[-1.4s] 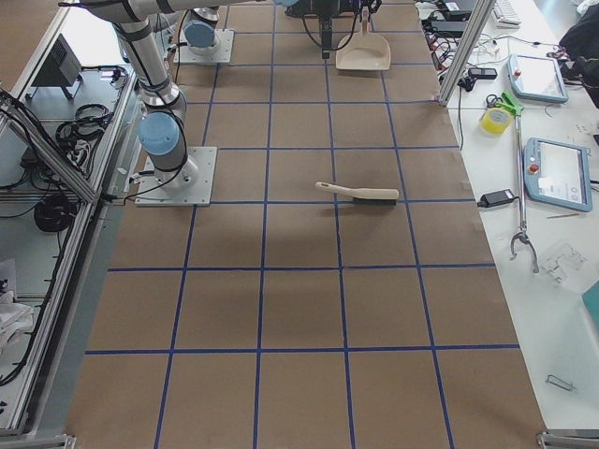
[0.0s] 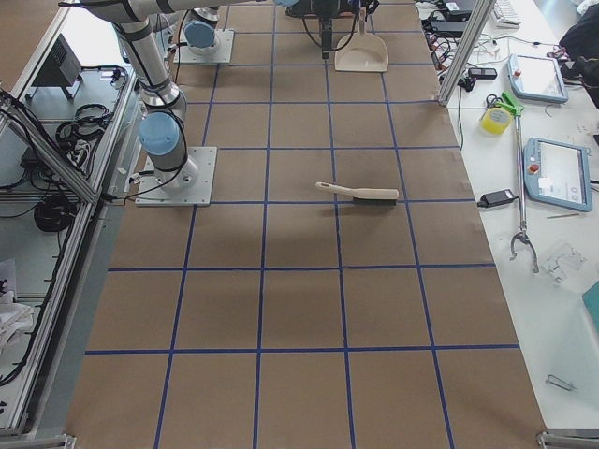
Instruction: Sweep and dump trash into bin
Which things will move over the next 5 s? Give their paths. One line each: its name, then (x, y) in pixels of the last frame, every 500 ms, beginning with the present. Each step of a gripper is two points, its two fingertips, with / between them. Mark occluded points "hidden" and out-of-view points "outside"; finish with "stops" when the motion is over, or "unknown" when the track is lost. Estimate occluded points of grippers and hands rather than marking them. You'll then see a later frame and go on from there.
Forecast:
robot's left gripper: (358, 23)/(365, 23) (357, 22)/(364, 22) (355, 23)/(361, 23) (353, 23)/(360, 24) (351, 19)/(362, 19) (355, 4)/(369, 5) outside outside outside outside outside

